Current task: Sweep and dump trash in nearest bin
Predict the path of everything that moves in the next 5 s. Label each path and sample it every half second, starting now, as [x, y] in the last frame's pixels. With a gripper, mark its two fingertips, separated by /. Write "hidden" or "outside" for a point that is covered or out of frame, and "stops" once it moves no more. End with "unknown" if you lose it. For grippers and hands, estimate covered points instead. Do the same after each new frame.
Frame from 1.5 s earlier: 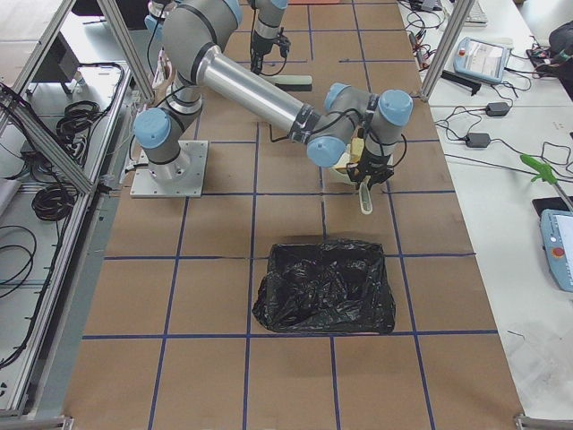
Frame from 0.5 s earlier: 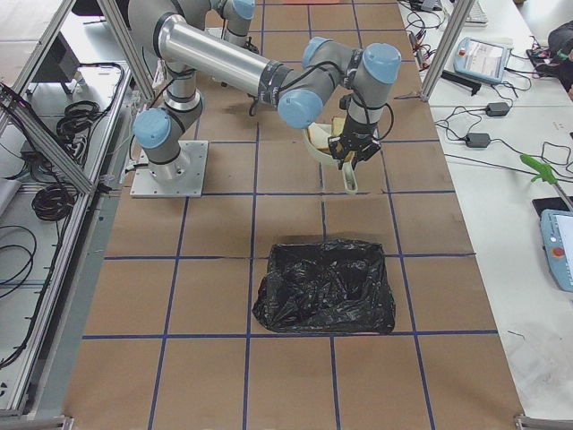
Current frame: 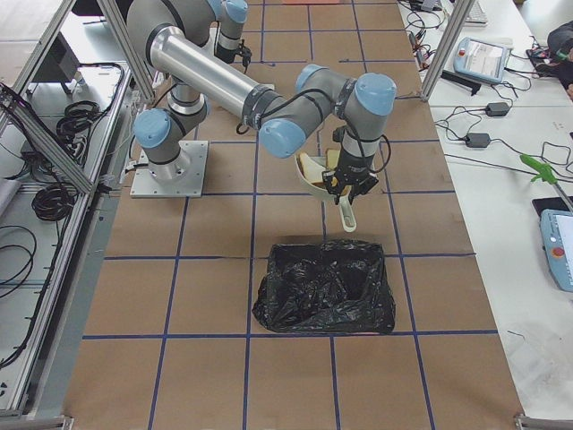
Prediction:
pale green dustpan: [334, 179] [327, 213] [320, 247] [315, 278] [316, 300] [318, 306] [320, 308] [320, 305] [320, 303] [320, 300] [321, 295]
white bread slice: [312, 168] [303, 200] [294, 233] [287, 263] [287, 285] [290, 290] [292, 292] [294, 289] [296, 286] [296, 283] [297, 280]
small bread piece: [334, 159] [326, 189] [318, 220] [312, 248] [312, 270] hidden hidden hidden hidden hidden hidden
round yellow food item: [340, 183] [332, 217] [325, 251] [319, 281] [321, 303] [323, 307] [325, 308] hidden hidden hidden hidden
robot's left gripper: [218, 83]/[218, 87] [216, 85]/[216, 89] [215, 85]/[215, 88] [215, 86]/[214, 90] [215, 87]/[214, 90] [215, 87]/[214, 91] [215, 86]/[215, 90] [217, 82]/[217, 91] [232, 68]/[231, 79] [251, 35]/[248, 44] [267, 3]/[264, 13]
robot's right gripper: [337, 202]/[348, 202] [327, 235]/[339, 236] [319, 270]/[332, 270] [313, 307]/[327, 306] [315, 330]/[329, 330] [316, 334]/[331, 335] [316, 331]/[330, 332] [313, 322]/[329, 323] [316, 318]/[332, 320] [313, 320]/[328, 322] [314, 311]/[330, 313]

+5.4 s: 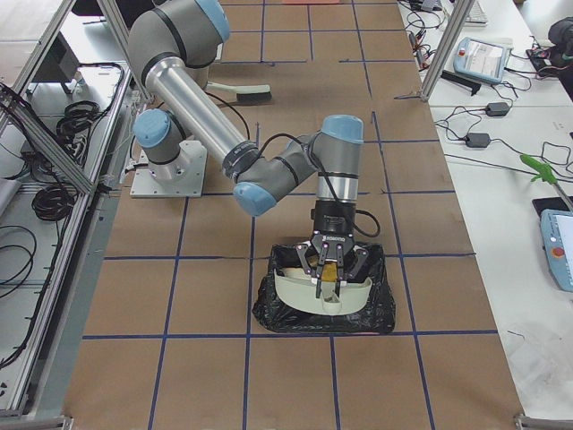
pale green dustpan: [322, 291] [317, 273] [323, 242] [327, 210] [329, 178] [336, 144] [345, 108] [345, 91] [344, 81] [344, 84] [345, 87]
robot's right gripper: [318, 301]/[334, 302] [313, 279]/[330, 280] [323, 242]/[339, 241] [322, 210]/[337, 209] [303, 183]/[316, 185] [301, 150]/[311, 154] [310, 113]/[317, 118] [312, 91]/[316, 96] [316, 73]/[319, 78] [316, 71]/[318, 76] [318, 79]/[319, 84]

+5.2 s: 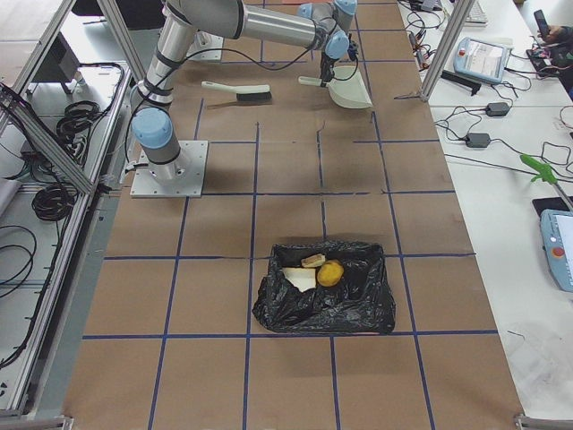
robot's right gripper: [321, 82]/[322, 87] [322, 85]/[323, 90] [322, 84]/[323, 89] [324, 84]/[324, 89] [325, 84]/[326, 90] [329, 80]/[330, 91] [332, 70]/[333, 85] [328, 65]/[330, 80] [322, 64]/[323, 81] [310, 63]/[311, 81] [306, 64]/[307, 81]

